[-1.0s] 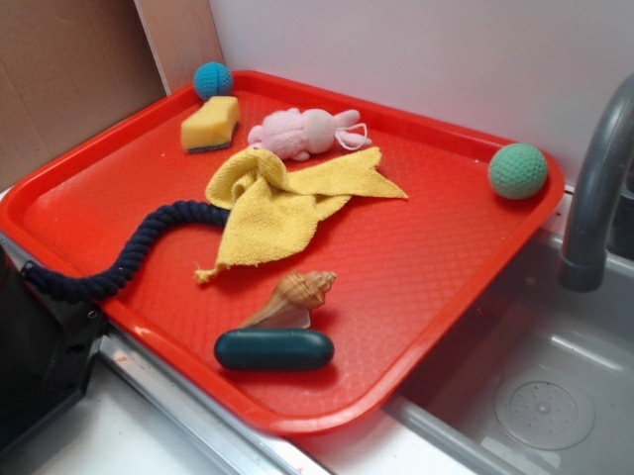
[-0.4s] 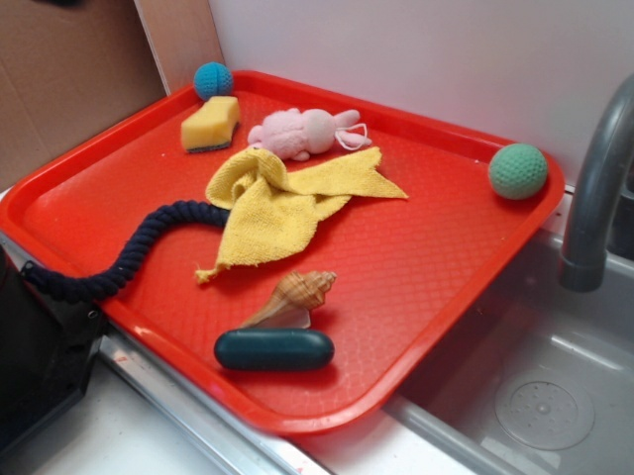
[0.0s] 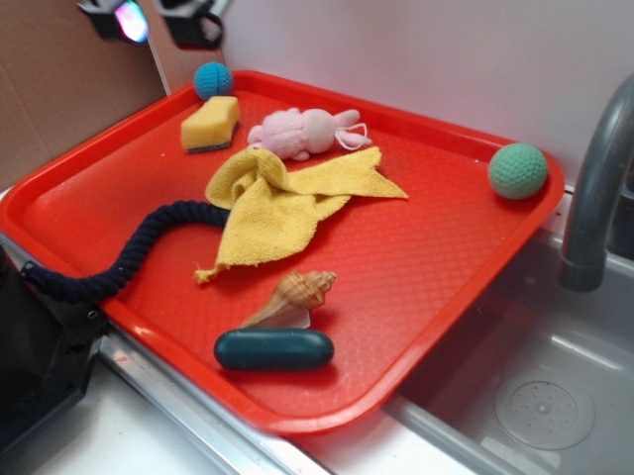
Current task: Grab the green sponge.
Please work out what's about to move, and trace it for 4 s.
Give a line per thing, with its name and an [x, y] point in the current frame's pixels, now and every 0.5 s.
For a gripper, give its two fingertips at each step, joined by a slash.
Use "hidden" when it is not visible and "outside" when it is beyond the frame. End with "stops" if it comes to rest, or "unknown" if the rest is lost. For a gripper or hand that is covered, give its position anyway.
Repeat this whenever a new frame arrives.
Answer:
yellow sponge with green pad: [210, 125] [208, 125] [205, 125] [210, 125] [220, 126] [205, 121] [172, 94] [55, 15] hidden
robot's right gripper: [143, 50]/[206, 54] [212, 117]/[269, 119] [189, 113]/[246, 115] [163, 100]/[222, 100] [188, 133]/[244, 133] [209, 146]/[243, 146] [175, 104]/[200, 107] outside/[108, 0] outside

